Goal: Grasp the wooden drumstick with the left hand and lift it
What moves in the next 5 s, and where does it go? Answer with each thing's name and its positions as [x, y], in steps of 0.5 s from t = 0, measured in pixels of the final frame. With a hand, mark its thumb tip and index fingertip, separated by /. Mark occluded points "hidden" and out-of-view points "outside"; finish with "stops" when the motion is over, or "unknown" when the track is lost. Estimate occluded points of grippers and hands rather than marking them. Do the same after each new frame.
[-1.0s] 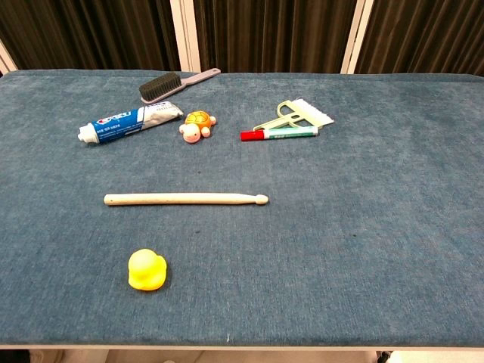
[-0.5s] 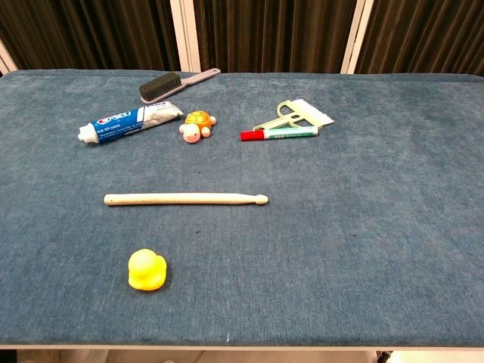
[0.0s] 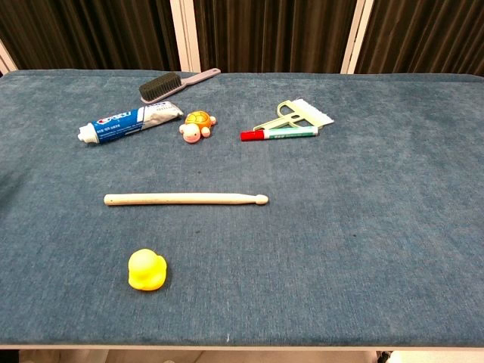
wooden drumstick: [186, 199] [186, 199] [186, 199] [186, 199] [186, 199] [186, 199] [186, 199] [186, 199] [188, 199] [192, 196] [187, 160]
left robot hand: outside [27, 186]/[55, 110] [100, 201]/[125, 131] [155, 204]/[178, 152] [158, 205]/[174, 168] [165, 208]/[176, 182] [178, 210]/[186, 189] [182, 208]/[187, 192] [187, 206]/[190, 193] [191, 203]/[194, 190] [183, 167]/[188, 152]

